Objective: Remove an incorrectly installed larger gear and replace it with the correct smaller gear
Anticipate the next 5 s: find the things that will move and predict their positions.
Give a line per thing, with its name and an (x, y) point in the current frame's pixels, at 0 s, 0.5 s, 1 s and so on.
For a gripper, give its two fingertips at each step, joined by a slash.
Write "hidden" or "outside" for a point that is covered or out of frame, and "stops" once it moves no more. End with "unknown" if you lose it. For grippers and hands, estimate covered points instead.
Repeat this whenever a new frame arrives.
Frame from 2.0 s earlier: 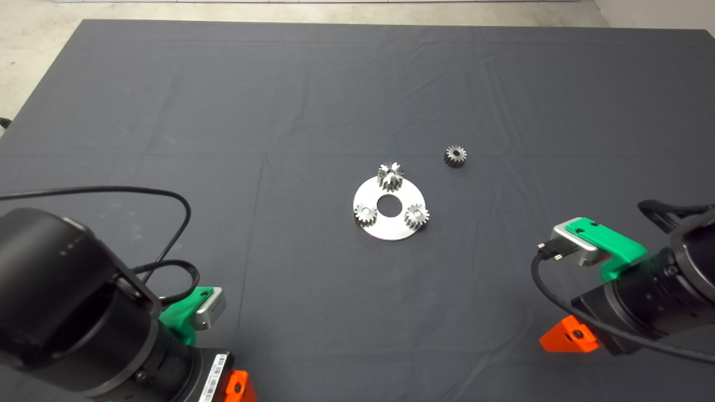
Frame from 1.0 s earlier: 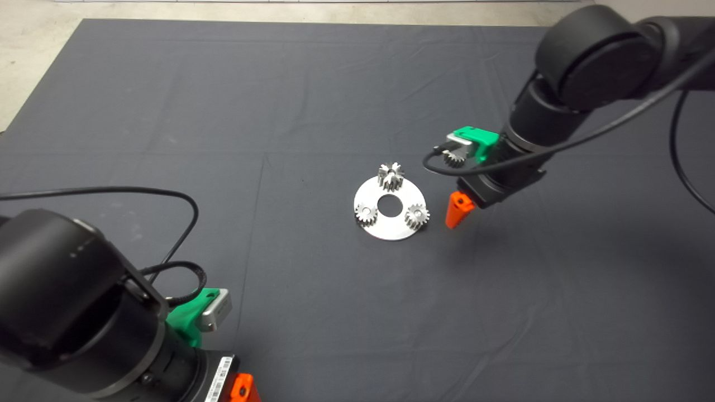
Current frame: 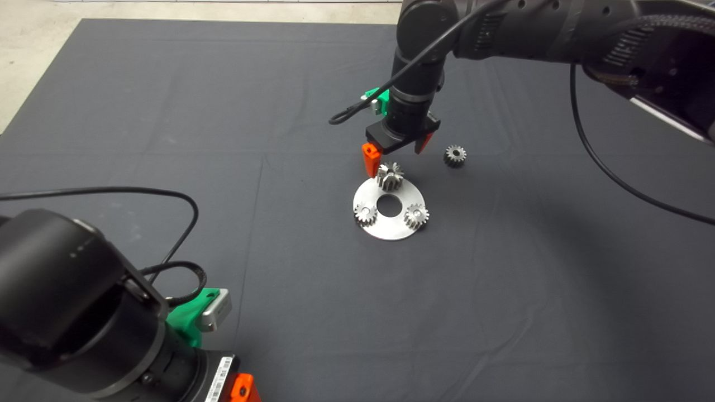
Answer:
robot's right gripper: (375, 173)/(416, 152) (373, 178)/(411, 156) (374, 179)/(411, 156) (374, 181)/(411, 158) (376, 187)/(413, 166) (378, 189)/(413, 169) (380, 190)/(411, 172) (382, 186)/(410, 170) (384, 186)/(409, 171) (385, 186)/(406, 173) (386, 186)/(404, 174)

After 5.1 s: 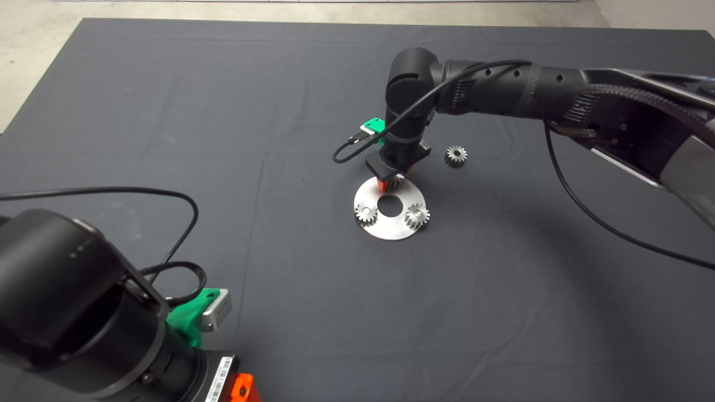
larger metal gear: (390, 176) (390, 176) (391, 176) (391, 176) (391, 171) (397, 159) (420, 163) (442, 168) (464, 178) (478, 198) (481, 207)
robot's right gripper: (386, 186)/(404, 174) (386, 185)/(404, 175) (386, 186)/(402, 176) (386, 186)/(402, 176) (386, 184)/(403, 173) (386, 166)/(404, 155) (392, 167)/(410, 157) (433, 175)/(450, 163) (461, 186)/(478, 175) (478, 208)/(494, 197) (479, 223)/(495, 212)

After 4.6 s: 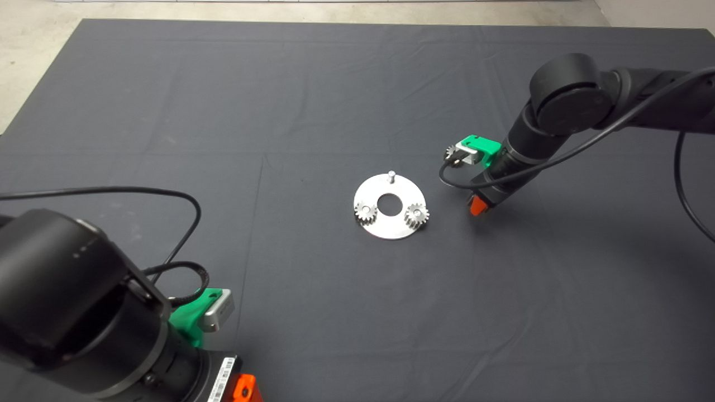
larger metal gear: (481, 202) (481, 209) (481, 216) stops
robot's right gripper: (478, 211)/(495, 199) (479, 225)/(494, 214) (479, 223)/(495, 211) (478, 227)/(494, 214) (477, 227)/(494, 213) (475, 227)/(496, 209) (478, 190)/(507, 170) (452, 170)/(487, 152) (428, 154)/(469, 138) (430, 145)/(473, 134) (436, 144)/(480, 139)

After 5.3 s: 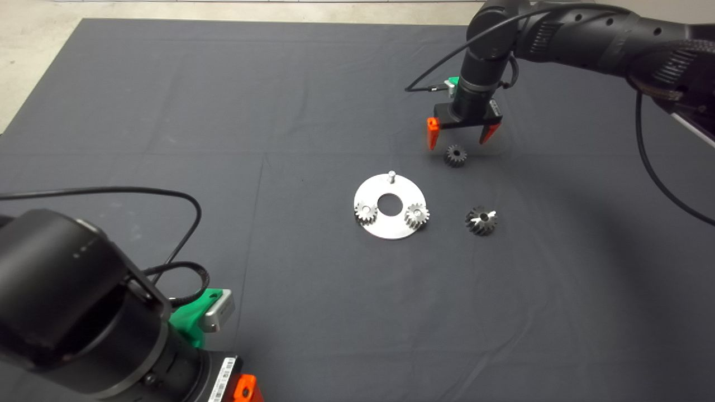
robot's right gripper: (434, 147)/(479, 143) (440, 149)/(484, 146) (451, 148)/(496, 147) (438, 148)/(482, 146) (437, 158)/(479, 154) (432, 159)/(473, 155) (429, 156)/(469, 153) (429, 162)/(468, 159) (431, 159)/(471, 155) (435, 156)/(473, 151) (437, 156)/(471, 151)

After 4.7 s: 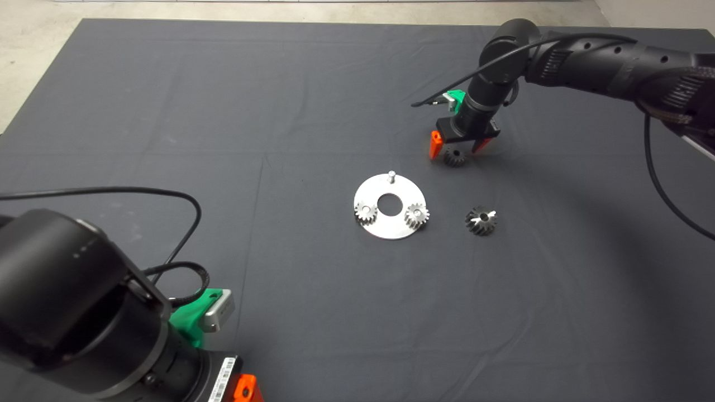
robot's right gripper: (435, 156)/(472, 151) (443, 155)/(475, 151) (447, 154)/(475, 151) (447, 154)/(474, 151) (447, 155)/(473, 153) (449, 155)/(471, 153) (451, 155)/(471, 153) stops

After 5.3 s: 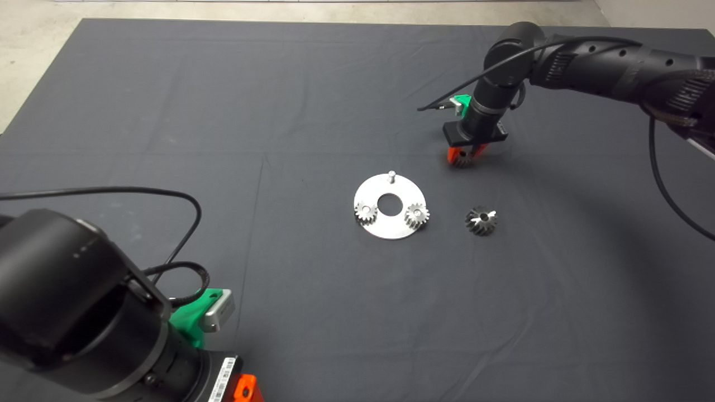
smaller metal gear: (464, 156) (429, 158) (420, 147) (410, 155) (405, 157) (400, 159) (398, 161) (396, 163) stops
robot's right gripper: (453, 159)/(469, 157) (423, 162)/(439, 157) (412, 152)/(428, 145) (402, 160)/(418, 152) (392, 163)/(408, 154) (391, 163)/(407, 154) (393, 168)/(409, 161) (388, 170)/(405, 163) stops

